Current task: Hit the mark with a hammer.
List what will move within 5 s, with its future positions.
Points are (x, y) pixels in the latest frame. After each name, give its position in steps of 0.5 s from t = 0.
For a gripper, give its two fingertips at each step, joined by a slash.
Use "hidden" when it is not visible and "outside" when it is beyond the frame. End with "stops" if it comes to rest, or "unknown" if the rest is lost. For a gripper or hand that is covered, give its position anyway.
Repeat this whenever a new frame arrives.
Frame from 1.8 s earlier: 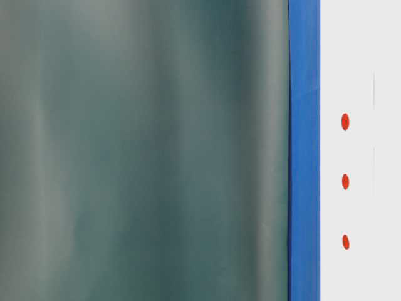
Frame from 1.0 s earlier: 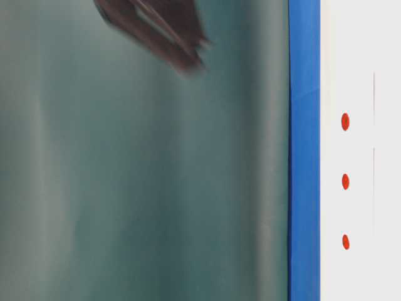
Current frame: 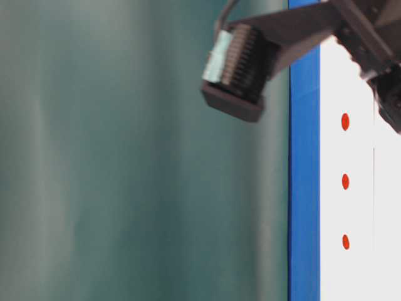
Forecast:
wooden mallet: hidden hidden hidden hidden (241, 190) (203, 185) (155, 193) (134, 198) (130, 200) (132, 201) (134, 201)
robot's left gripper: outside outside outside outside outside outside outside outside outside outside (106, 293)/outside
robot's right gripper: outside outside outside (280, 208)/(278, 206) (236, 203)/(234, 199) (201, 204)/(195, 202) (150, 214)/(139, 213) (142, 217)/(131, 216) (134, 221)/(122, 220) (134, 222)/(122, 221) (138, 221)/(126, 220)

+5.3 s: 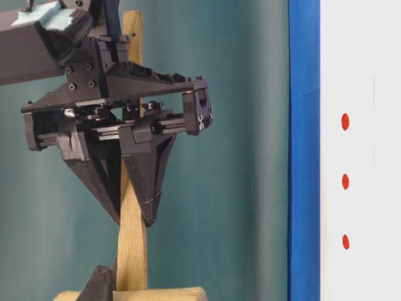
wooden mallet: (132, 201) (134, 204) (144, 206) (150, 208) (150, 213) (150, 216) (154, 215) (161, 200) (169, 179) (172, 172) (180, 173)
robot's left gripper: (102, 290)/outside (100, 294)/outside (104, 294)/outside outside outside outside outside outside outside outside outside
robot's right gripper: (137, 222)/(125, 221) (138, 225)/(126, 224) (171, 225)/(96, 221) (172, 189)/(141, 182) (177, 177)/(167, 174) (170, 178)/(169, 178) (171, 178)/(170, 177) (182, 168)/(181, 167) (187, 135)/(187, 135) (188, 132)/(187, 132) (192, 128)/(192, 127)

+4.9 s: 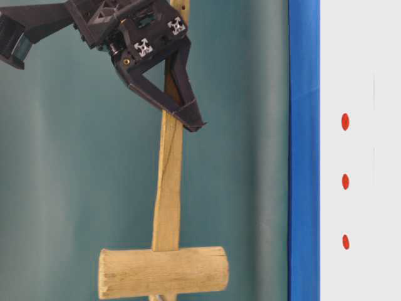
wooden mallet: (169, 176) (211, 168) (251, 159) (198, 116) (296, 115) (293, 95) (290, 74) (290, 63) (228, 66) (190, 114) (187, 175)
robot's right gripper: (186, 131)/(186, 130) (311, 102)/(309, 102) (260, 104)/(259, 103) (214, 63)/(214, 63) (335, 46)/(333, 46) (254, 40)/(253, 40) outside outside outside (218, 36)/(218, 36) (207, 142)/(207, 142)

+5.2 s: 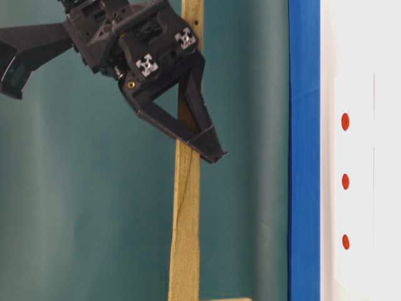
wooden mallet: (187, 196) (187, 198) (187, 198) (186, 199) (187, 198) (183, 202) (177, 209) (171, 217) stops
robot's left gripper: outside outside outside (172, 289)/outside (175, 295)/outside (172, 296)/outside (177, 297)/outside outside outside outside outside
robot's right gripper: (202, 163)/(201, 162) (201, 165)/(200, 164) (201, 165)/(201, 164) (200, 166)/(199, 166) (200, 166)/(199, 166) (199, 167)/(198, 166) (186, 181)/(178, 167) (185, 182)/(166, 172) (193, 182)/(169, 174) (211, 183)/(183, 176) (206, 183)/(202, 182)

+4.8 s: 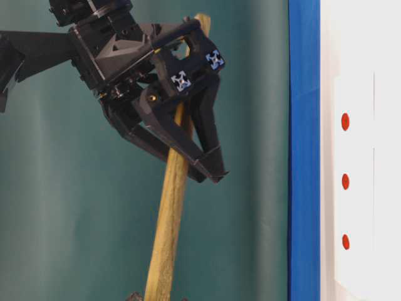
wooden mallet: (169, 216) (169, 216) (177, 213) (191, 203) (198, 191) (198, 186) (219, 185) (307, 190) (382, 191) hidden hidden
robot's right gripper: (207, 184)/(193, 181) (207, 182)/(203, 182) (210, 182)/(207, 181) (223, 174)/(220, 173) (228, 155)/(226, 154) (229, 154)/(228, 153) (248, 150)/(246, 150) (355, 134)/(348, 134) outside outside outside

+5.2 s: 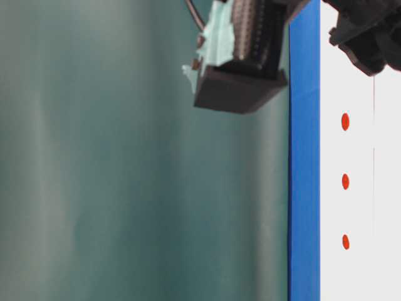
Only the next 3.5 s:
robot's right gripper: outside outside outside (361, 151)/(318, 139) (254, 141)/(241, 129) (181, 42)/(182, 48) outside outside

